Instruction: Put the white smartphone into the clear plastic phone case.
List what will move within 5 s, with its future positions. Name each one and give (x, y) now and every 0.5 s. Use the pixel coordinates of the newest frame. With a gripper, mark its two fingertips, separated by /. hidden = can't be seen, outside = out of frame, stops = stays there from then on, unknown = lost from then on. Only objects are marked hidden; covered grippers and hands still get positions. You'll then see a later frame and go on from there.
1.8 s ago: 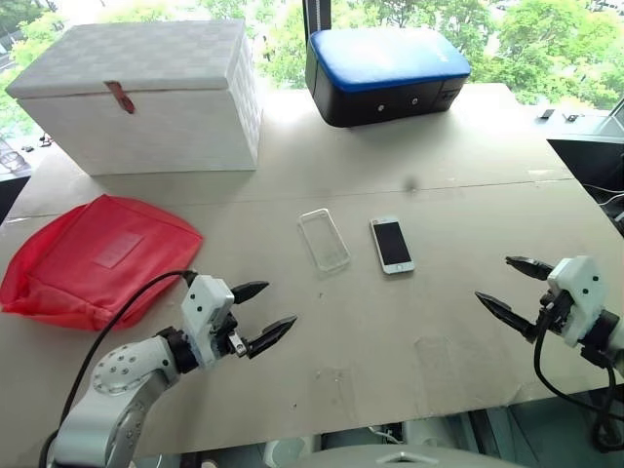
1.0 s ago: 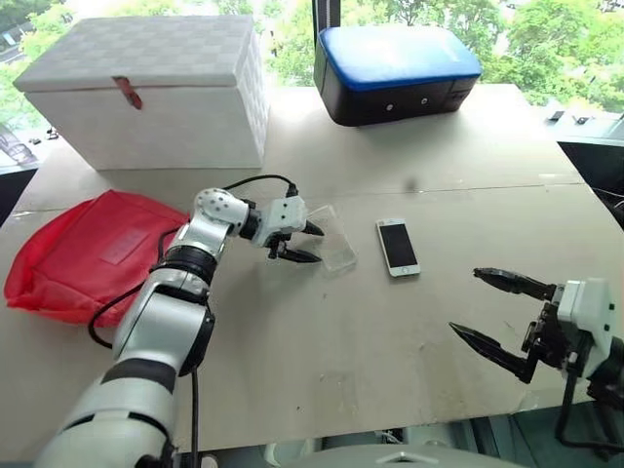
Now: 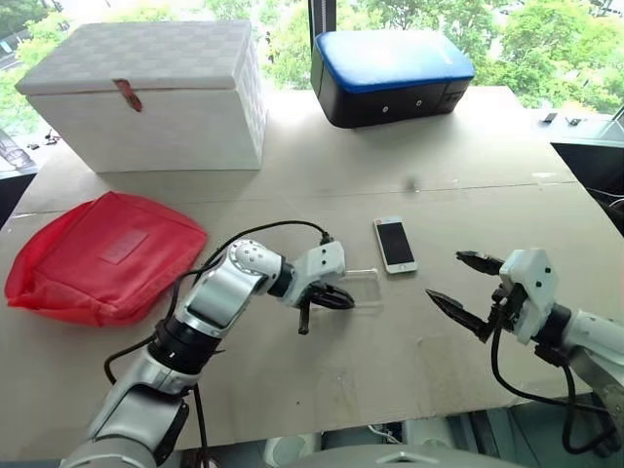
clear plastic phone case: (346, 289) (341, 287) (345, 287) (344, 289) (339, 290) (335, 291) (335, 291) (335, 291) (335, 292) (335, 293) (331, 297)
white smartphone: (395, 246) (390, 246) (393, 247) (395, 247) (387, 246) (365, 268) (350, 288) (352, 283) (352, 284) (352, 287) (354, 304)
left gripper: (354, 302)/(354, 306) (343, 257)/(355, 297) (313, 246)/(332, 286) (296, 243)/(318, 284) (290, 245)/(313, 287) (277, 265)/(299, 307) (263, 285)/(284, 327) (264, 282)/(286, 324) (266, 281)/(287, 323) (271, 278)/(292, 320) (273, 278)/(294, 320)
right gripper: (455, 254)/(425, 289) (410, 233)/(380, 257) (398, 230)/(381, 256) (391, 225)/(384, 254) (394, 231)/(378, 256) (375, 253)/(364, 282) (352, 269)/(355, 306) (355, 263)/(359, 298) (356, 265)/(360, 299) (357, 267)/(361, 301) (363, 264)/(367, 299)

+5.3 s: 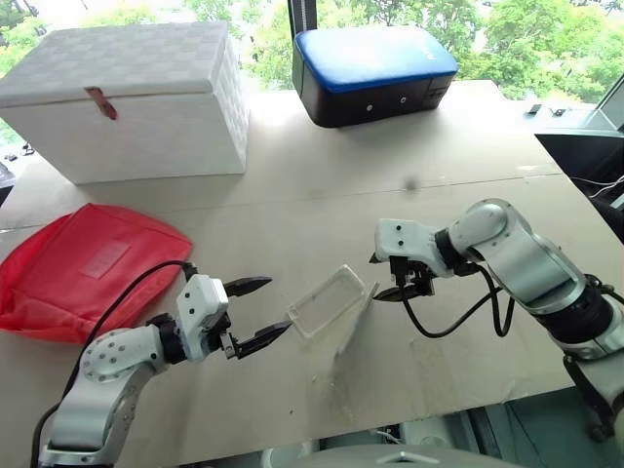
clear plastic phone case: (327, 301) (327, 301) (326, 299) (323, 292) (320, 286) (321, 271) (320, 273) (321, 273) (327, 270) (331, 270) (327, 298)
white smartphone: (357, 321) (343, 317) (342, 314) (336, 304) (332, 296) (327, 276) (328, 275) (334, 272) (351, 262) (404, 251) (419, 267)
left gripper: (273, 279)/(293, 322) (273, 279)/(293, 321) (273, 293)/(292, 338) (272, 301)/(290, 345) (280, 295)/(297, 338) (277, 285)/(296, 326) (274, 285)/(295, 325) (273, 285)/(295, 325) (286, 274)/(307, 315) (345, 267)/(349, 283) (334, 314)/(334, 319)
right gripper: (370, 261)/(372, 297) (360, 280)/(362, 287) (370, 320)/(378, 343) (338, 313)/(340, 318) (348, 328)/(349, 332) (333, 276)/(336, 297) (339, 249)/(345, 291) (343, 251)/(351, 289) (360, 244)/(369, 279) (421, 238)/(413, 276) (438, 254)/(430, 292)

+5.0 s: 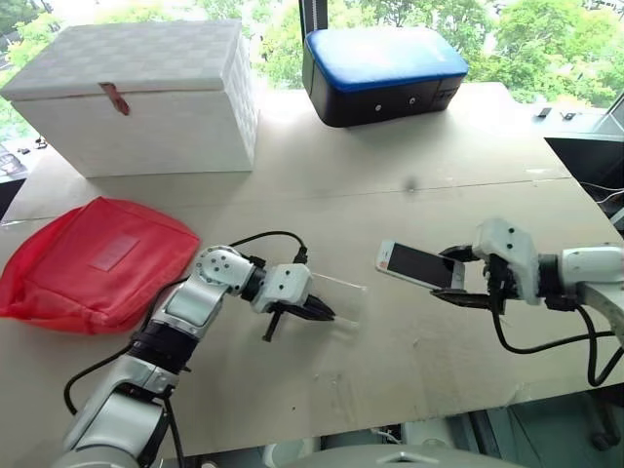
white smartphone: (419, 267) (394, 284) (371, 294) (362, 296) (360, 294) (358, 294) (359, 296) (356, 297) (356, 299) stops
left gripper: (334, 314)/(334, 319) (318, 296)/(321, 313) (287, 280)/(297, 309) (279, 273)/(292, 306) (286, 274)/(299, 307) (287, 276)/(300, 309) (287, 279)/(300, 312) (286, 279)/(300, 315) (273, 281)/(287, 317) stops
right gripper: (438, 254)/(430, 292) (411, 269)/(405, 307) (388, 277)/(383, 314) (378, 279)/(374, 316) (376, 278)/(373, 316) (377, 277)/(374, 310) (384, 275)/(380, 299) (357, 275)/(357, 282) (328, 289)/(328, 296) (326, 284)/(327, 290) (334, 291)/(335, 297)

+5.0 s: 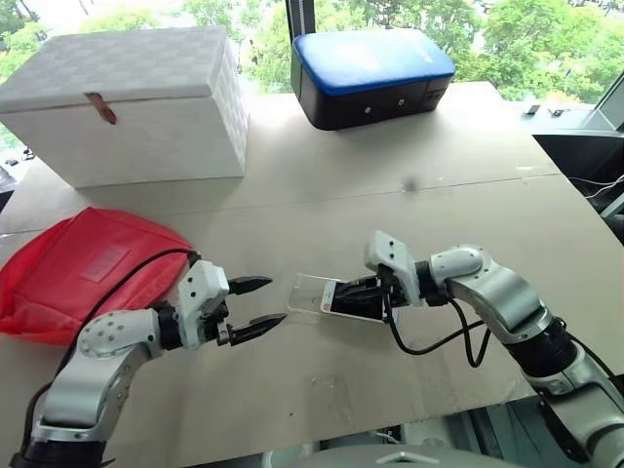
clear plastic phone case: (327, 297) (328, 295) (330, 295) (334, 295) (346, 298) (357, 305) (345, 302) (349, 301) (348, 300) stops
white smartphone: (359, 302) (358, 298) (360, 298) (365, 299) (375, 303) (364, 306) (348, 303) (352, 302) (351, 300) (350, 297) (350, 294)
left gripper: (273, 280)/(288, 315) (273, 284)/(288, 319) (279, 288)/(287, 307) (289, 290)/(290, 294) (308, 292)/(308, 297) (325, 306)/(326, 311) (325, 307)/(326, 312) (321, 307)/(321, 312) (323, 304)/(323, 308) (317, 298)/(317, 302) (311, 292)/(311, 295)
right gripper: (334, 291)/(335, 297) (336, 301)/(337, 306) (383, 309)/(384, 313) (427, 315)/(428, 320) (414, 310)/(415, 315) (403, 307)/(404, 312) (395, 305)/(396, 309) (397, 316)/(398, 320) (378, 318)/(379, 323) (379, 307)/(379, 312) (379, 296)/(379, 301)

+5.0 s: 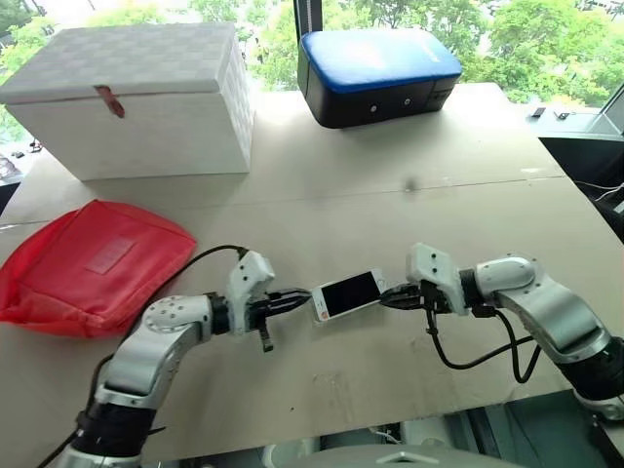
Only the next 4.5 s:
clear plastic phone case: (347, 296) (356, 292) (356, 286) (351, 287) (349, 286) stops
left gripper: (311, 292)/(311, 295) (319, 297)/(319, 300) (319, 288)/(319, 292) (346, 276)/(346, 281) (345, 283)/(345, 288) (343, 286)/(343, 291) (344, 285)/(344, 290) (347, 284)/(347, 289) (351, 286)/(351, 291) (343, 272)/(343, 277)
right gripper: (379, 296)/(379, 301) (391, 275)/(392, 279) (390, 269)/(391, 273) (369, 263)/(370, 269) (368, 270)/(369, 275) (364, 284)/(365, 289) (365, 302)/(366, 307) (365, 295)/(366, 300) (360, 270)/(361, 275) (374, 253)/(372, 258)

